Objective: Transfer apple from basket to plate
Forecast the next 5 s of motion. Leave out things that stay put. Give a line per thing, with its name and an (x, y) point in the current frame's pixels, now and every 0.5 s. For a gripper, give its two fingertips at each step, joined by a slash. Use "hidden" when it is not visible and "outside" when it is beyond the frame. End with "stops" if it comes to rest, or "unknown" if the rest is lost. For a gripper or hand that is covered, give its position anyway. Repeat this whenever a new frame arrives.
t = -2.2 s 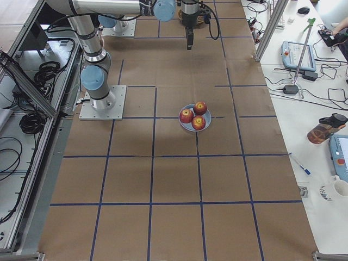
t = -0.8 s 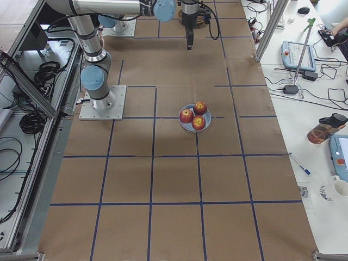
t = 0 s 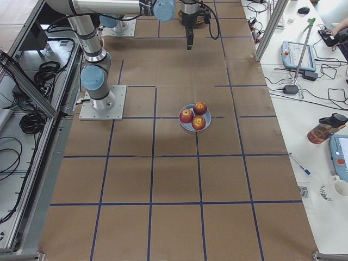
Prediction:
red-yellow apple: hidden hidden hidden hidden hidden hidden hidden hidden (198, 25) (195, 39) (193, 54)
robot's left gripper: outside/(182, 2) outside/(185, 1) (193, 2)/(190, 8) (193, 8)/(191, 14) (194, 11)/(192, 17) (194, 15)/(192, 21) (195, 17)/(194, 21) (196, 17)/(195, 20) (196, 29)/(196, 33) (194, 48)/(194, 53) (194, 55)/(194, 60)

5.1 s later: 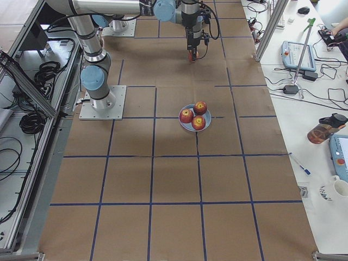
red-yellow apple: (192, 56) (192, 56) (192, 56) (192, 56) (192, 56) (192, 56) (192, 56) (192, 56) (193, 56) (196, 61) (199, 65)
robot's left gripper: (194, 56)/(194, 60) (193, 50)/(194, 58) (191, 20)/(191, 28) outside/(182, 3) outside/(181, 2) outside outside outside stops
robot's right gripper: (188, 39)/(189, 49) (188, 39)/(189, 49) (188, 39)/(189, 49) (189, 39)/(190, 50) (194, 37)/(195, 47) (197, 40)/(196, 49) (195, 47)/(195, 56) (196, 52)/(195, 61) (194, 54)/(193, 61) (196, 54)/(195, 59) (202, 57)/(202, 62)

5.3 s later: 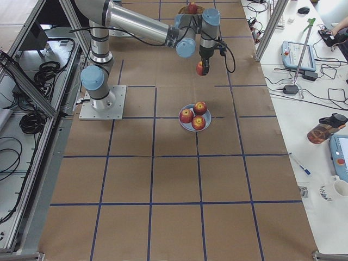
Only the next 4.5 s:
red-yellow apple: (202, 69) (200, 83) (198, 98) (196, 108) stops
robot's right gripper: (203, 70)/(204, 76) (199, 93)/(200, 99) (197, 106)/(198, 113) (197, 108)/(198, 115) (198, 103)/(200, 116) (199, 94)/(201, 107) (199, 74)/(202, 87) (192, 52)/(194, 64) (187, 42)/(187, 53) (185, 40)/(185, 50)

